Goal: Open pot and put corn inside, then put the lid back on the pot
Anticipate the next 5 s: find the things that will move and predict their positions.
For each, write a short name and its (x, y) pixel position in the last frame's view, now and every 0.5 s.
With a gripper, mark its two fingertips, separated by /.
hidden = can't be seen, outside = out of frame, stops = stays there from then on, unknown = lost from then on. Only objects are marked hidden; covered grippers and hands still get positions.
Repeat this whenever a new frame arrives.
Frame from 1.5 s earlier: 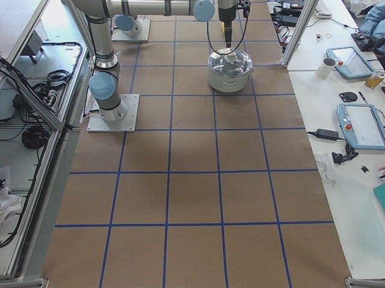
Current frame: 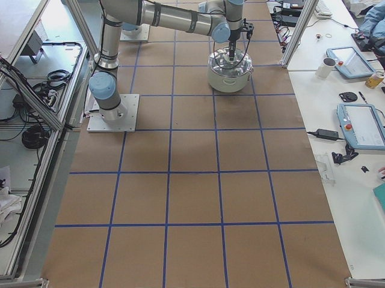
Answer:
glass pot lid: (230, 61) (232, 61) (234, 62) (234, 68) (231, 89) (229, 103) (228, 104) stops
yellow corn cob: hidden hidden hidden (226, 24) (228, 17) (231, 11) (230, 14) (230, 18) (229, 27) (228, 43) (227, 56)
robot's left gripper: (222, 18)/(235, 20) (223, 22)/(235, 23) (221, 25)/(233, 27) (222, 27)/(230, 28) (224, 24)/(230, 24) (229, 14)/(233, 14) (230, 16)/(235, 16) (229, 24)/(234, 23) (227, 33)/(232, 32) (227, 46)/(233, 45) (226, 55)/(231, 54)
robot's right gripper: (232, 52)/(232, 60) (232, 54)/(232, 59) (236, 48)/(235, 54) (237, 55)/(238, 62) (236, 79)/(237, 86) (232, 92)/(234, 100) (231, 93)/(233, 101) stops

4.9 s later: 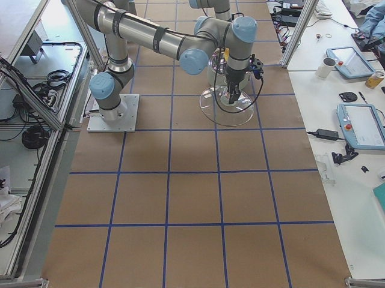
glass pot lid: (227, 106) (227, 106) (227, 106) (227, 106) (227, 105) (227, 104) (228, 102) (232, 87) (233, 75) (234, 62) (233, 57)
yellow corn cob: (227, 55) (227, 57) (227, 59) (227, 61) (228, 64) (229, 66) stops
robot's left gripper: (226, 53)/(232, 53) (225, 59)/(231, 58) (225, 62)/(230, 61) (225, 63)/(231, 62) (226, 64)/(232, 63) (225, 59)/(236, 57) (225, 51)/(239, 48) (226, 34)/(240, 33) (233, 6)/(244, 8) outside outside
robot's right gripper: (230, 95)/(231, 103) (230, 95)/(232, 103) (230, 95)/(232, 103) (230, 94)/(232, 103) (229, 94)/(231, 103) (229, 94)/(231, 103) (230, 91)/(232, 99) (234, 77)/(236, 84) (237, 61)/(238, 68) (237, 48)/(237, 54) (235, 48)/(235, 54)

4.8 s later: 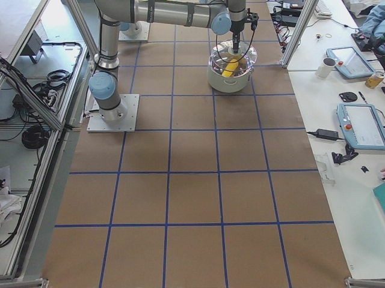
robot's right gripper: (236, 46)/(236, 53) (235, 49)/(234, 55) (233, 51)/(233, 57) (232, 52)/(231, 58) (232, 52)/(231, 58) (232, 52)/(231, 58) (233, 50)/(231, 59) (233, 47)/(232, 59) stops

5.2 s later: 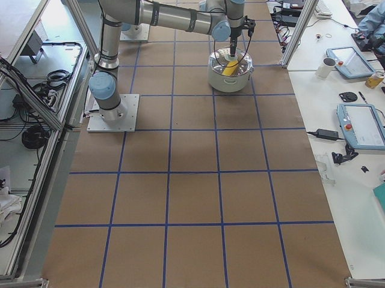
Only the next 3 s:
robot's right gripper: (234, 46)/(233, 56) (234, 42)/(234, 53) (224, 30)/(226, 41) (215, 29)/(218, 40) stops

